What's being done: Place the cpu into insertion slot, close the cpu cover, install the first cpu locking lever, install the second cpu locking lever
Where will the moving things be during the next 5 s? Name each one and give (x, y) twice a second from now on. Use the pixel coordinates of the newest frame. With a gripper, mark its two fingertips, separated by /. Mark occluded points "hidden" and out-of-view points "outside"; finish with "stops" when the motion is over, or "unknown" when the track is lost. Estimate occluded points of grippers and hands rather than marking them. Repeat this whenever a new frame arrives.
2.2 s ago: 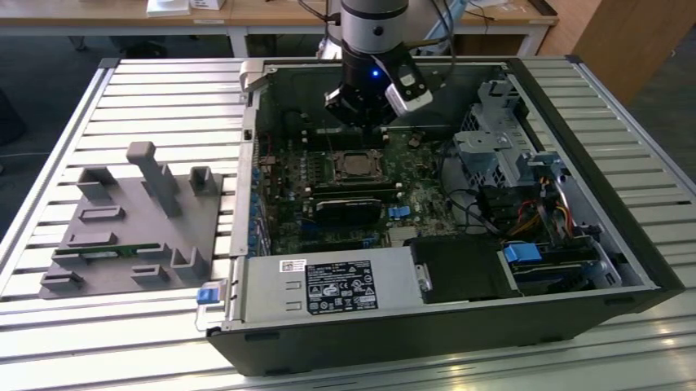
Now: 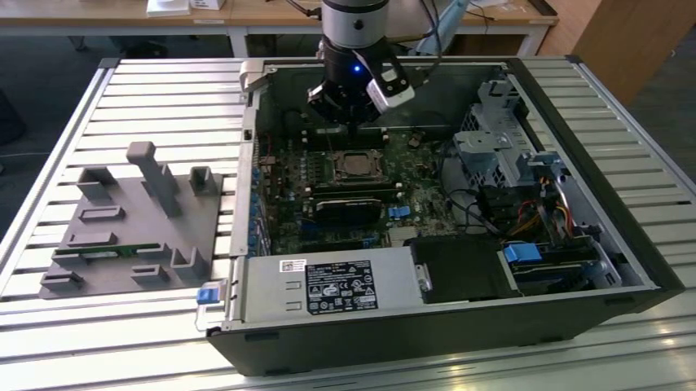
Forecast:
metal cpu locking lever: (329, 142) (329, 142) (329, 142) (329, 142) (329, 142) (329, 142) (329, 142) (329, 142) (336, 142) (350, 144) (350, 144)
gripper: (351, 144)/(351, 144) (347, 144)/(347, 144) (342, 145)/(342, 145) (333, 145)/(333, 145) (328, 144)/(328, 144) (320, 140)/(320, 140) (319, 137)/(319, 137) (320, 135)/(320, 135) (330, 134)/(329, 134) (339, 134)/(339, 134) (341, 135)/(341, 135)

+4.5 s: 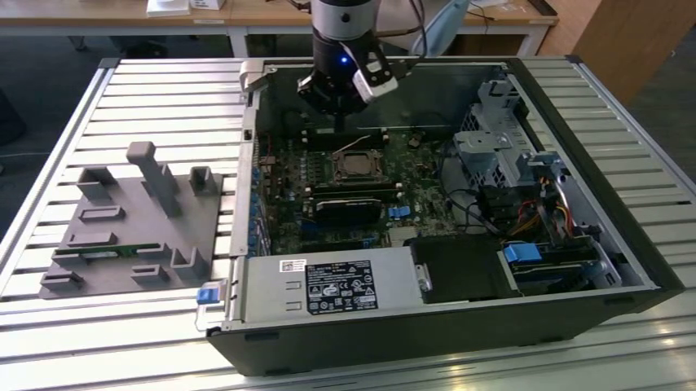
gripper: (339, 134)/(339, 134) (341, 135)/(341, 135) (342, 133)/(342, 133) (345, 135)/(345, 135) (346, 138)/(345, 138) (347, 140)/(347, 140) (350, 140)/(350, 140) (353, 141)/(353, 141) (355, 141)/(354, 141) stops

